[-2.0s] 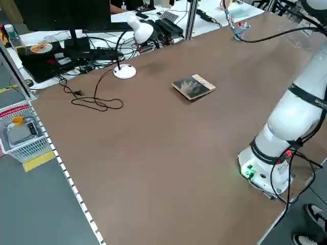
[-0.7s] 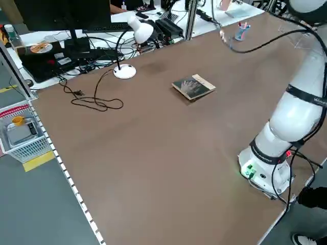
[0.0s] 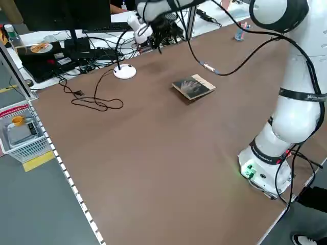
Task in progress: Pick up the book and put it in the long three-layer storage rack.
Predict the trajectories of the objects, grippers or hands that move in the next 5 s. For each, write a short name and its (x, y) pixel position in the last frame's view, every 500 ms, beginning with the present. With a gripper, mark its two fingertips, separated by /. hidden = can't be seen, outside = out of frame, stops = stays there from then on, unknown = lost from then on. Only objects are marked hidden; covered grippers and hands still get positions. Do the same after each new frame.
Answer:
black two-finger gripper: (161, 54)/(178, 47) (163, 64)/(179, 56) (165, 74)/(179, 65) (168, 82)/(180, 72) (170, 84)/(182, 74) (172, 87)/(183, 77) (175, 90)/(185, 79) (176, 90)/(186, 80) stops

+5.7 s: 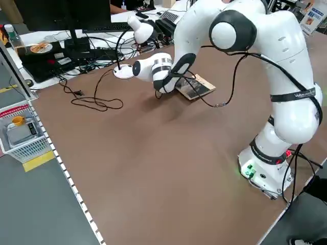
dark-covered book: (194, 87) (194, 87) (194, 87) (195, 87) (195, 85) (195, 82) (198, 69) (205, 50) hidden hidden hidden
black two-finger gripper: (179, 90)/(188, 81) (180, 90)/(189, 82) (181, 90)/(187, 83) (182, 89)/(185, 85) (182, 87)/(184, 84) (181, 84)/(182, 81) (185, 70)/(186, 67) (191, 50)/(193, 47) (201, 37)/(202, 34) (212, 29)/(214, 27) (223, 21)/(225, 19)

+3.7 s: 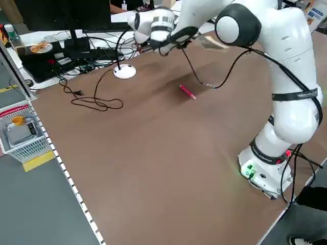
black two-finger gripper: (194, 41)/(196, 39) (205, 34)/(207, 31) (217, 26)/(218, 23) (228, 18)/(229, 16) (237, 19)/(239, 17) (247, 20)/(248, 17) (254, 21)/(256, 18) (260, 21)/(261, 19) (268, 21)/(269, 19) (274, 22)/(276, 20) (280, 24)/(281, 21)

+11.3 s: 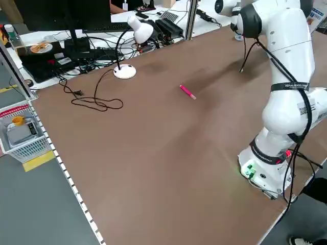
black two-finger gripper: (287, 31)/(293, 20) (277, 27)/(285, 16) (268, 22)/(276, 12) (256, 19)/(267, 10) (244, 17)/(256, 9) (232, 16)/(246, 9) (212, 17)/(228, 12) (191, 19)/(207, 15) (169, 21)/(186, 19) (172, 19)/(189, 17) (175, 17)/(191, 14)

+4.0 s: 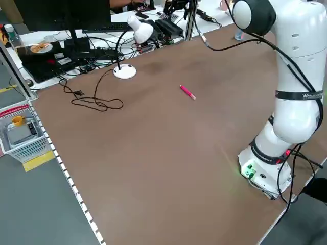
black two-finger gripper: (169, 21)/(186, 19) (172, 19)/(189, 17) (175, 17)/(191, 14) (177, 15)/(193, 12) (178, 16)/(195, 13) (178, 17)/(195, 14) (174, 17)/(191, 14) stops

